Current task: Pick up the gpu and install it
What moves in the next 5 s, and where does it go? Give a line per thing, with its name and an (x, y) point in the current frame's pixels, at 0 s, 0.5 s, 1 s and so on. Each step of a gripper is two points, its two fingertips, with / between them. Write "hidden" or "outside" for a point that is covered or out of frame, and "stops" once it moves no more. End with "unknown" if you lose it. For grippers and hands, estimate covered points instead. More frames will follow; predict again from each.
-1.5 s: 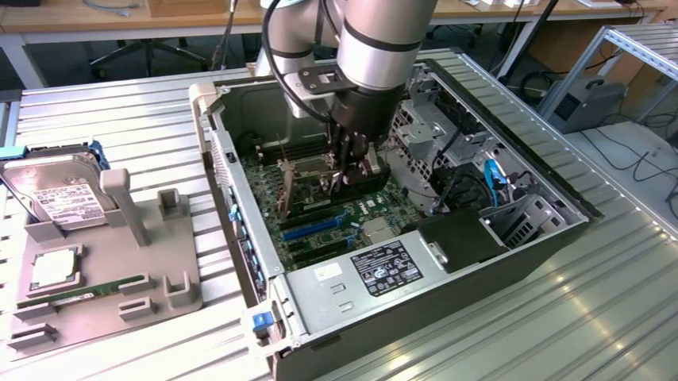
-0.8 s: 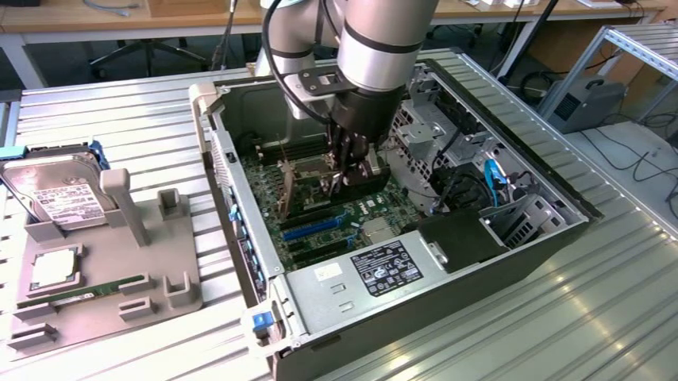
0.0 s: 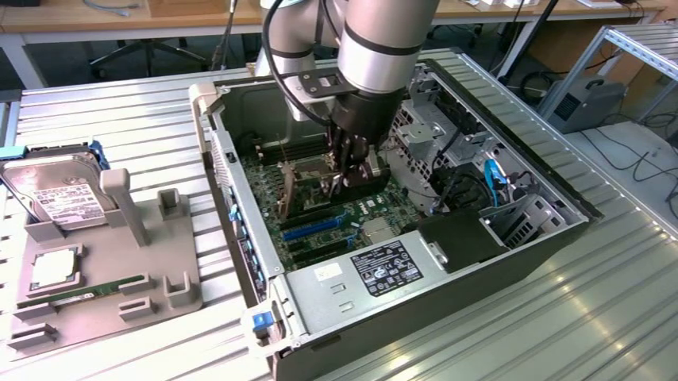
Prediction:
graphics card: (337, 187) (336, 188) (336, 190) (335, 191) (335, 192) (333, 192) (331, 193) (329, 194) stops
gripper: (338, 180)/(343, 189) (339, 183)/(343, 192) (338, 185)/(342, 194) (337, 186)/(341, 195) (336, 186)/(341, 195) (335, 186)/(339, 196) (333, 187)/(337, 196) (330, 188)/(335, 197) (328, 189)/(333, 199) stops

